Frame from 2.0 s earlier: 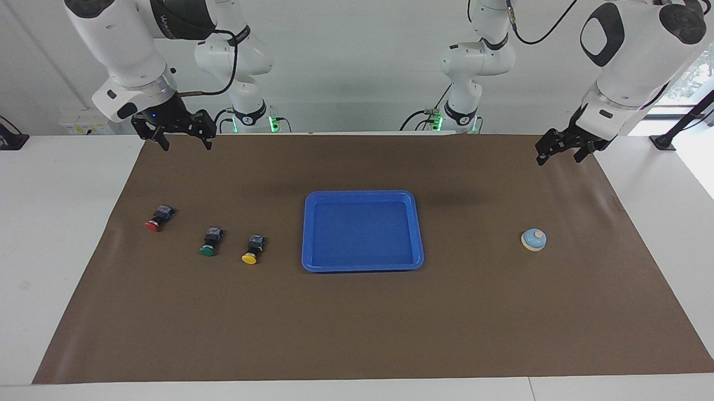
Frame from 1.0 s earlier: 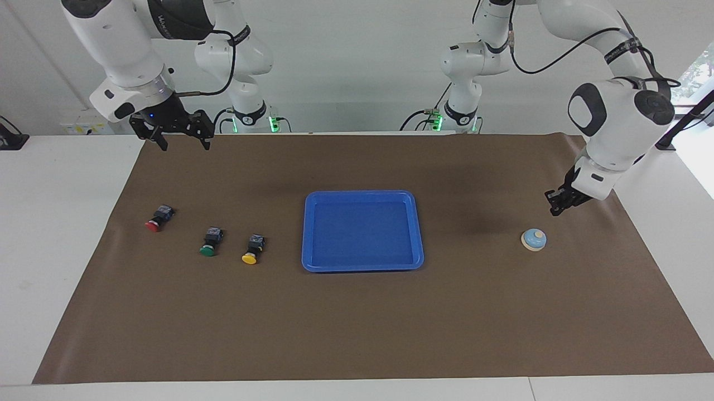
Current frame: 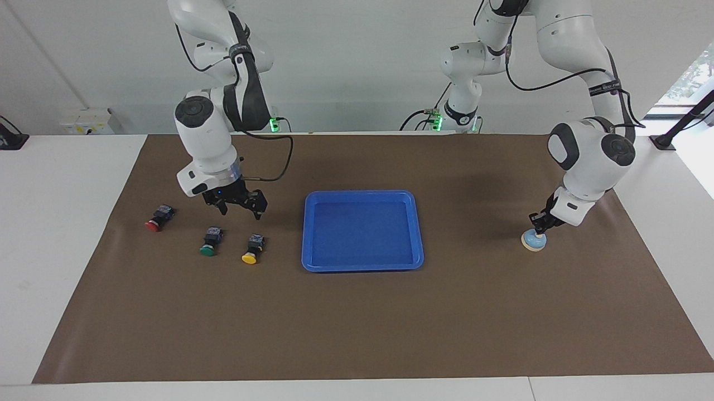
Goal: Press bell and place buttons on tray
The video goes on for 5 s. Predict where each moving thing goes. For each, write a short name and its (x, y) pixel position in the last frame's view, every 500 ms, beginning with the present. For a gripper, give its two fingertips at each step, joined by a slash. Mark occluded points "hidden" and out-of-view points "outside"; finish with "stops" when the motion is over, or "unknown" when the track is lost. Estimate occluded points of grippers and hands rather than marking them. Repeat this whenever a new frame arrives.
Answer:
yellow push button: (253, 250) (253, 250) (252, 250) (251, 250) (261, 243) (315, 221) (331, 223) (327, 227) stops
robot's left gripper: (540, 236)/(540, 235) (557, 207)/(558, 207) (547, 167)/(570, 165) (537, 159)/(570, 157) stops
robot's right gripper: (226, 212)/(257, 217) (234, 228)/(264, 232) (239, 242)/(268, 245) (245, 248)/(262, 250) (249, 246)/(262, 248) (317, 214)/(331, 215) (328, 222)/(341, 224) (323, 224)/(336, 226) (293, 220)/(322, 228) (212, 223)/(244, 231) (194, 234)/(223, 239)

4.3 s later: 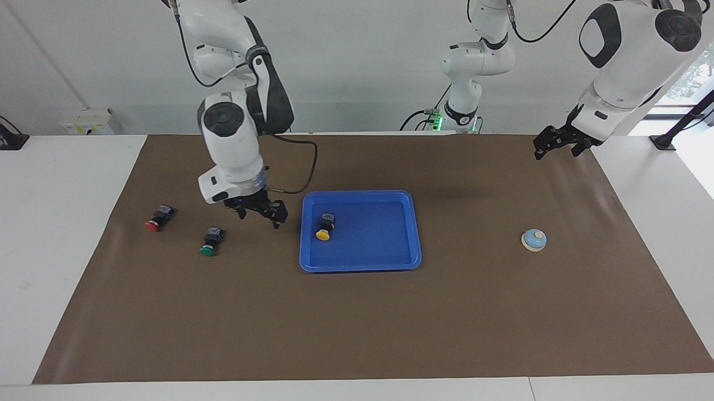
green push button: (211, 242) (211, 242) (211, 242) (213, 242) (247, 234) (303, 219) (345, 220) (358, 226) stops
robot's right gripper: (243, 218)/(274, 226) (187, 233)/(217, 238) (200, 233)/(228, 237) (208, 238)/(221, 240) (243, 226)/(256, 229) (323, 208)/(336, 210) (354, 219)/(367, 221) (341, 220)/(364, 226) (253, 211)/(284, 222) (152, 211)/(184, 218) (128, 202)/(155, 209)

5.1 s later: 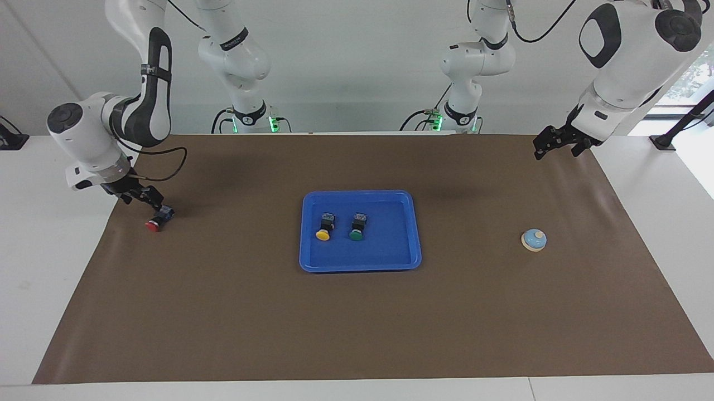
red push button: (160, 218) (160, 218) (160, 218) (160, 218) (161, 219) (165, 221) (194, 220) (273, 214) (347, 214) (387, 227) (390, 230)
robot's right gripper: (130, 202)/(157, 209) (126, 204)/(153, 212) (137, 209)/(162, 219) (146, 213)/(171, 222) (150, 217)/(173, 226) (160, 220)/(170, 224) (183, 221)/(194, 225) (293, 207)/(306, 211) (366, 220)/(378, 223) (381, 229)/(394, 231) (380, 230)/(397, 234)

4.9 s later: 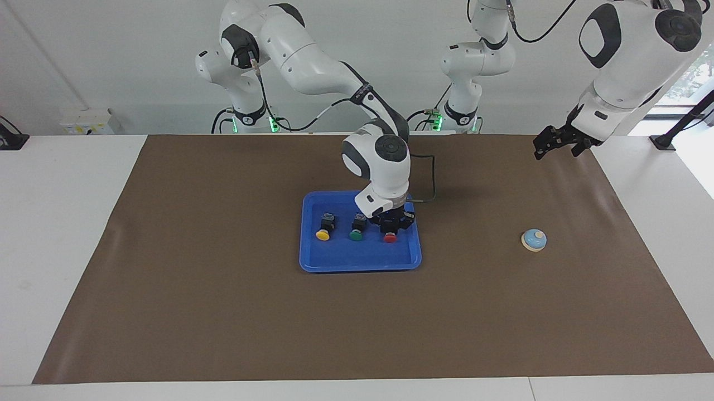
robot's left gripper: (540, 156)/(574, 153) (540, 156)/(574, 153) (540, 156)/(574, 153) (540, 156)/(574, 153) (540, 156)/(574, 153) (540, 156)/(574, 153) (540, 156)/(574, 153) (540, 156)/(574, 153) (540, 156)/(574, 153) (547, 163)/(572, 160) (557, 210)/(558, 210)
robot's right gripper: (382, 231)/(396, 233) (348, 228)/(377, 239) (274, 232)/(306, 243) (190, 204)/(228, 207) (161, 144)/(200, 145) (158, 142)/(197, 143) stops

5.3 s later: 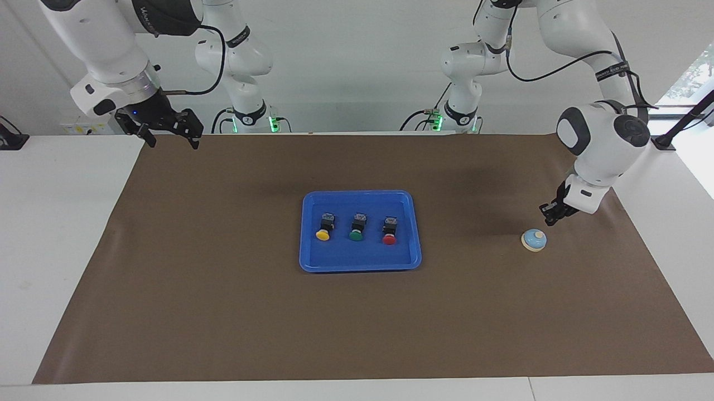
robot's left gripper: (546, 229)/(547, 229) (540, 234)/(541, 234) (539, 231)/(539, 231) (531, 190)/(555, 186) (528, 159)/(560, 155) (528, 159)/(561, 155) (531, 158)/(564, 154) (533, 157)/(566, 152) stops

